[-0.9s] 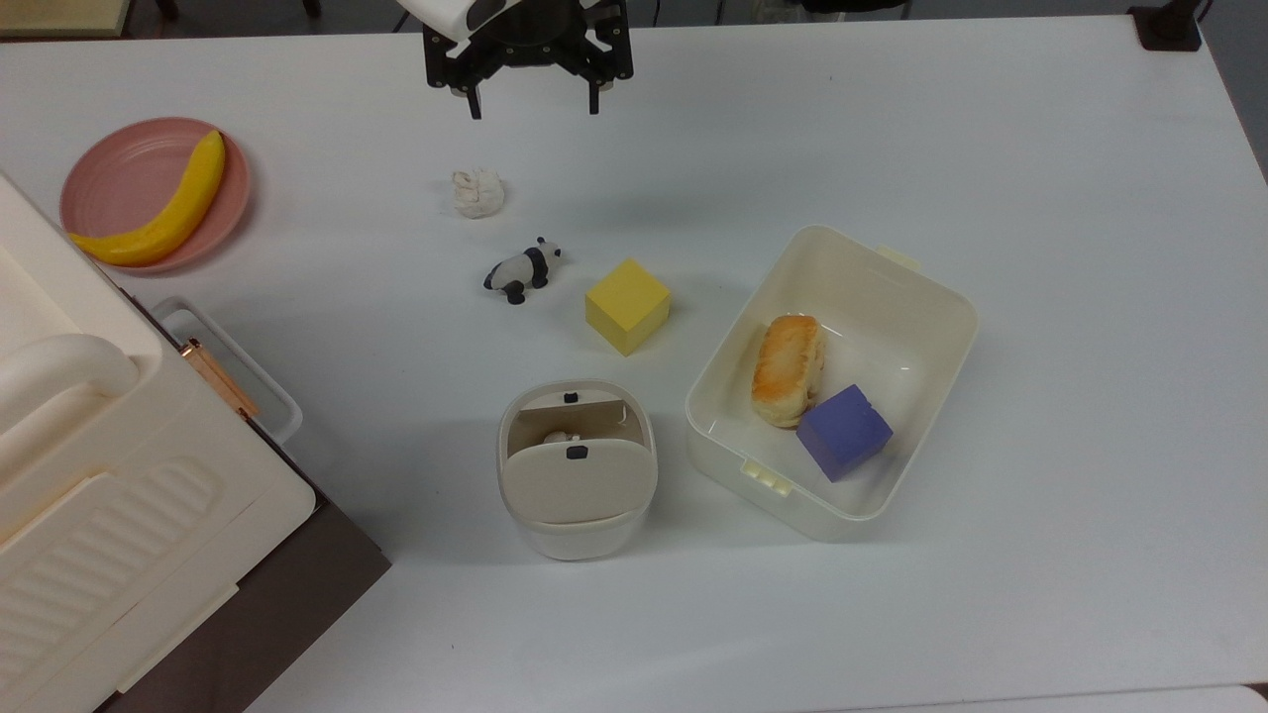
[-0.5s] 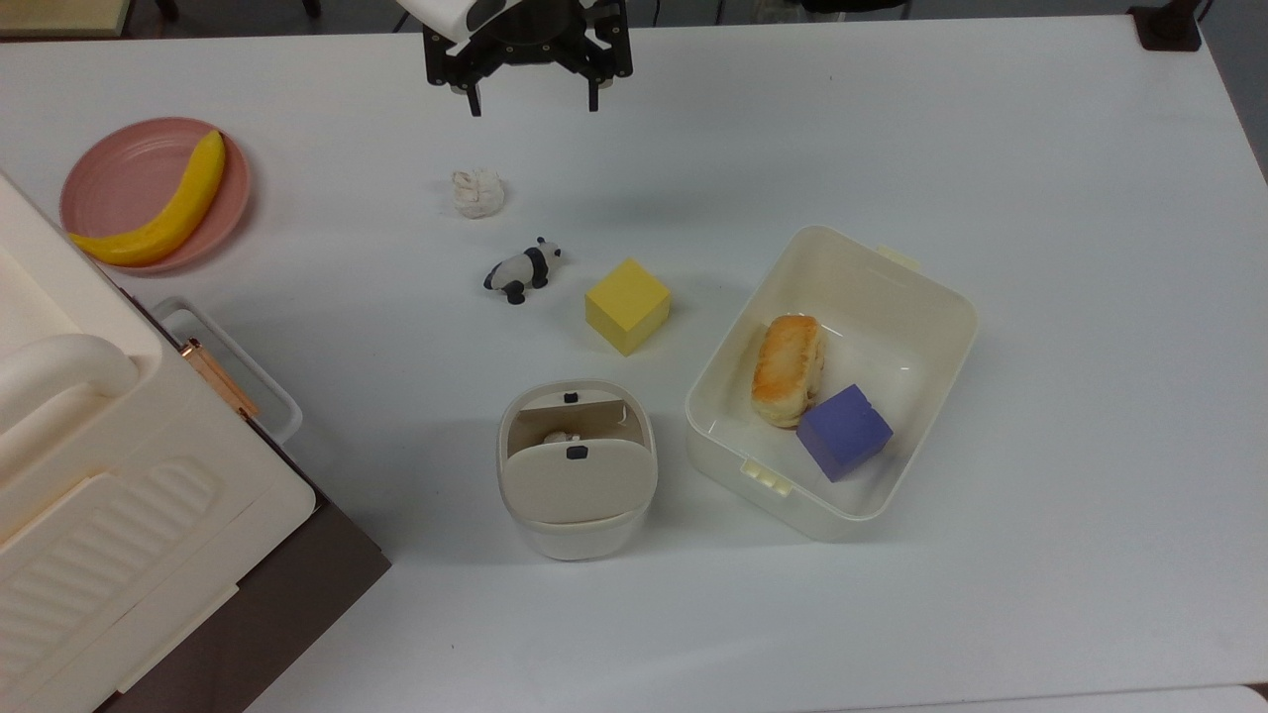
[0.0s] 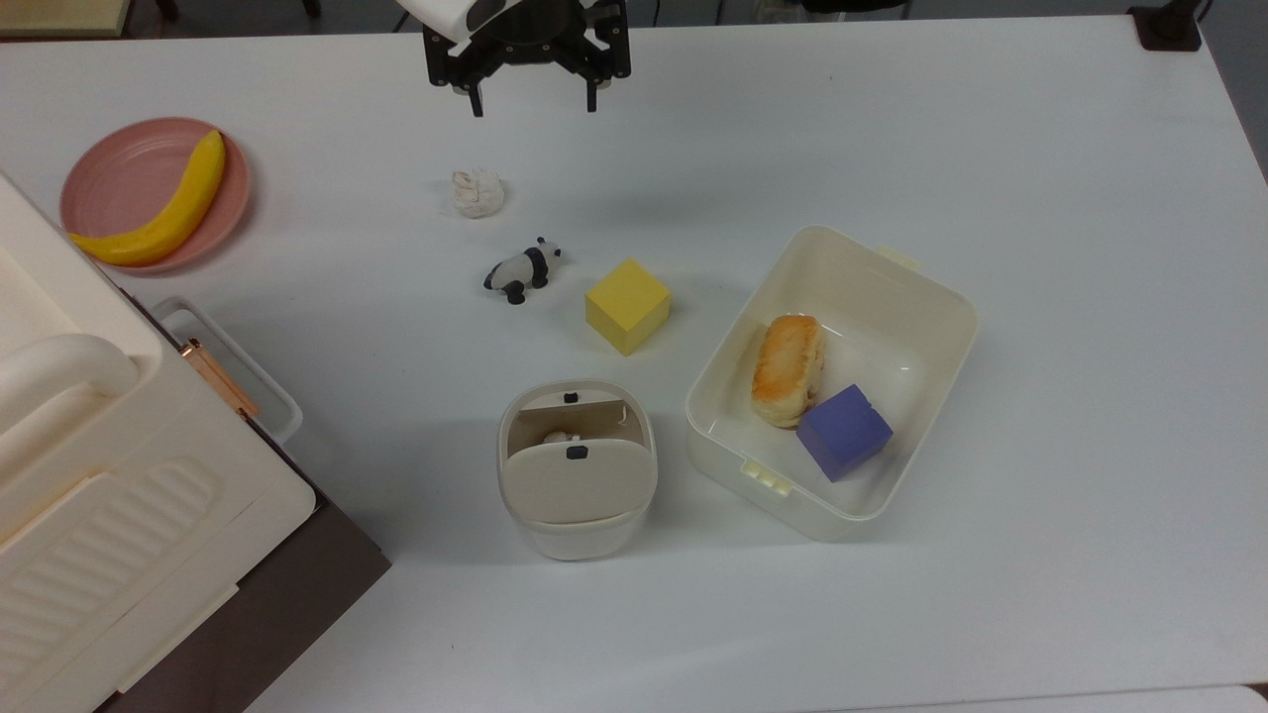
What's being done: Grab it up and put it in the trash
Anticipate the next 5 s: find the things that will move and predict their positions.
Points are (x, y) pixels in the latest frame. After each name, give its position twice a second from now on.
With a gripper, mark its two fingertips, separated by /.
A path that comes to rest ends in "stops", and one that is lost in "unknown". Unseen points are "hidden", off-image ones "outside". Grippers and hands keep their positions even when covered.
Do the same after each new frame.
crumpled white paper ball: (478, 192) (478, 192) (478, 192) (478, 192) (478, 192) hidden hidden hidden hidden (496, 236) (519, 332)
gripper: (481, 107)/(585, 103) (524, 115)/(544, 114) (534, 116)/(534, 116) (535, 129)/(536, 129) (524, 181)/(530, 180) (467, 197)/(529, 171) (449, 201)/(518, 163) (458, 196)/(495, 176) (470, 184)/(473, 183) (495, 199)/(498, 198) (523, 317)/(527, 317)

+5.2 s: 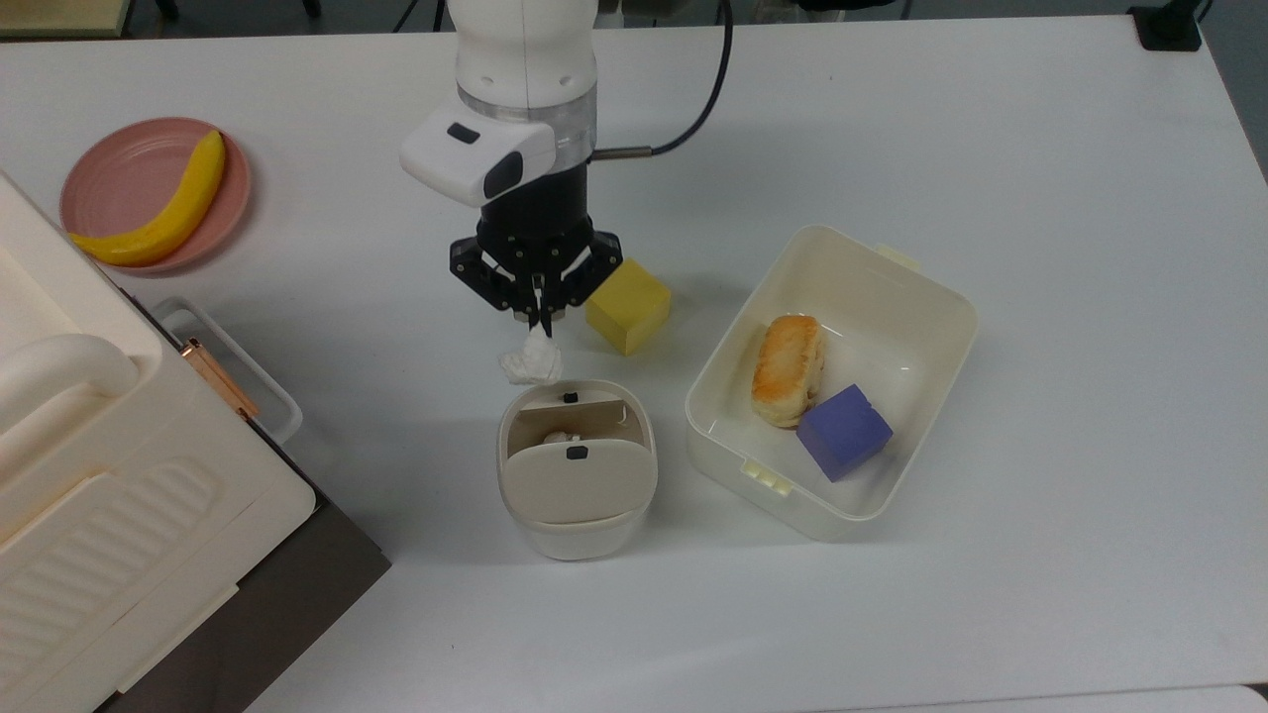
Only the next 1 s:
gripper: (537, 338)/(542, 338) (517, 381)/(595, 384) (490, 240)/(597, 249)

